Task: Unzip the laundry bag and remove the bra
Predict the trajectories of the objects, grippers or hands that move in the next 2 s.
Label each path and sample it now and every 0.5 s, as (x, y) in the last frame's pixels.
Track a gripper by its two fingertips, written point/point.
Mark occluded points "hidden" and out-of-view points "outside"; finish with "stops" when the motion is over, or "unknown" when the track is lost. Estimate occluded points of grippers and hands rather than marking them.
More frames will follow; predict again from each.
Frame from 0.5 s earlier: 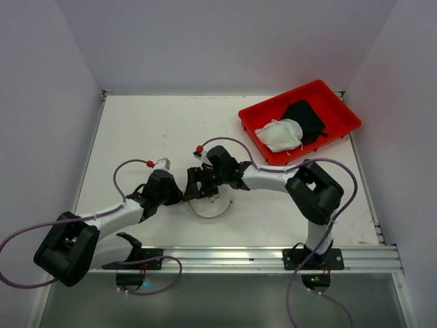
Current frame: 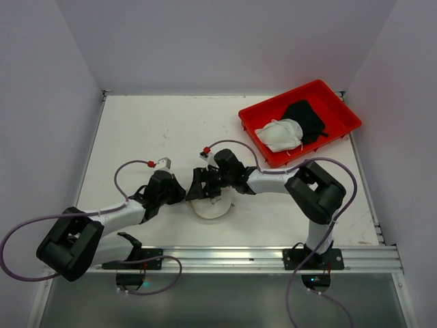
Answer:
robot's left gripper: (186, 193)/(186, 193) (176, 187)/(189, 183) (139, 153)/(163, 145) (92, 154)/(121, 145) (88, 168)/(115, 159)
robot's right gripper: (185, 199)/(197, 198) (188, 172)/(203, 167) (280, 126)/(304, 131) (344, 161)/(373, 166) (342, 176)/(370, 179)

